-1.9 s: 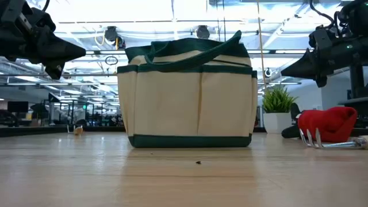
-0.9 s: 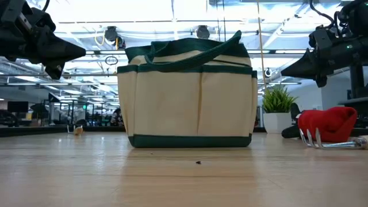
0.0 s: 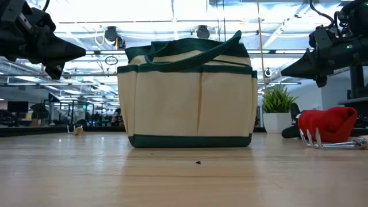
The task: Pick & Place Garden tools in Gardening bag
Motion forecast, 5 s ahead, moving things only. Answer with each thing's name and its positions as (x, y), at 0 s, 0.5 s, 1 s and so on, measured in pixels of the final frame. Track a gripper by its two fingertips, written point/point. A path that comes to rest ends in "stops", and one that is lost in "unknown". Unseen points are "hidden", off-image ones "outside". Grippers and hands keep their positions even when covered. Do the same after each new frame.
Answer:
robot's right gripper: (281, 74)/(281, 74) (281, 73)/(281, 73) (281, 73)/(281, 73) (281, 72)/(281, 72) (281, 72)/(281, 72) (280, 73)/(281, 75) (279, 71)/(279, 74) (272, 36)/(271, 41) (261, 33)/(261, 38) (275, 61)/(275, 61) (294, 71)/(294, 71)

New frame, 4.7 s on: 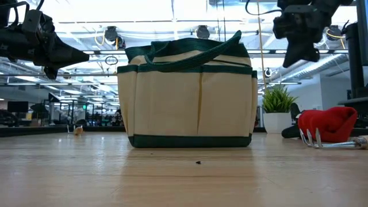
red and black garden glove: (322, 124) (322, 124) (322, 124) (322, 124) (322, 124) (324, 124) (326, 124) (304, 88) (274, 25) (274, 5) hidden
robot's right gripper: (284, 68)/(284, 68) (295, 70)/(296, 72) (303, 72)/(311, 80) (300, 90)/(316, 102) (295, 112)/(315, 123) (311, 141)/(336, 152) (316, 146)/(321, 148) (265, 95)/(266, 96) (254, 3)/(253, 5) outside outside

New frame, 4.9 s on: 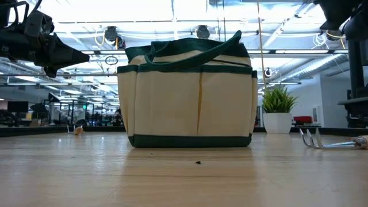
red and black garden glove: hidden hidden (258, 1) (232, 2) (229, 2) (227, 6) (222, 5) (208, 1) (196, 9) (195, 25) (196, 38)
robot's right gripper: outside outside outside outside outside outside outside outside (172, 7)/(172, 9) (179, 32)/(179, 33) (186, 42)/(185, 43)

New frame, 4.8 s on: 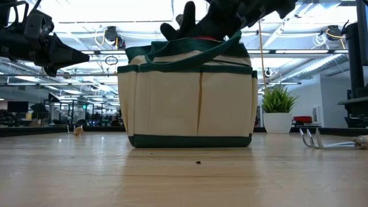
red and black garden glove: (195, 36) (196, 42) (196, 45) (194, 47) hidden hidden hidden (198, 58) (195, 49) hidden hidden
robot's right gripper: (184, 39)/(184, 41) (188, 46)/(188, 47) (189, 46)/(188, 49) (190, 44)/(187, 51) (190, 43)/(187, 51) (194, 49)/(191, 56) (195, 54)/(194, 57) (192, 43)/(192, 44) (201, 37)/(201, 37) (213, 50)/(213, 50) (223, 57)/(223, 59)

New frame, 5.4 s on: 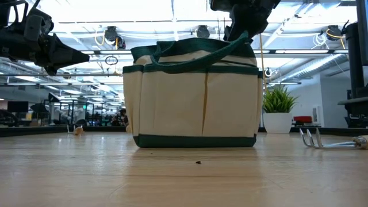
robot's left gripper: (90, 59)/(90, 58) (90, 59)/(90, 58) (90, 52)/(90, 51) (87, 38)/(87, 37) (87, 20)/(86, 19) outside outside outside outside outside outside
robot's right gripper: (223, 55)/(222, 60) (227, 32)/(225, 38) (216, 5)/(215, 10) outside outside (250, 3)/(250, 3) outside outside (274, 2)/(274, 2) stops

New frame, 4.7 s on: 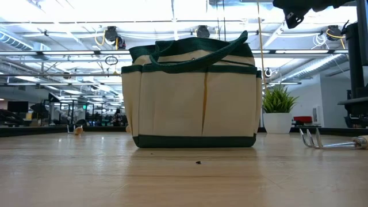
green spray bottle: hidden hidden hidden hidden hidden (2, 76) hidden hidden (173, 5) (174, 20) (168, 37)
robot's left gripper: outside outside outside outside outside outside outside outside outside (140, 7)/(143, 2) (137, 24)/(141, 19)

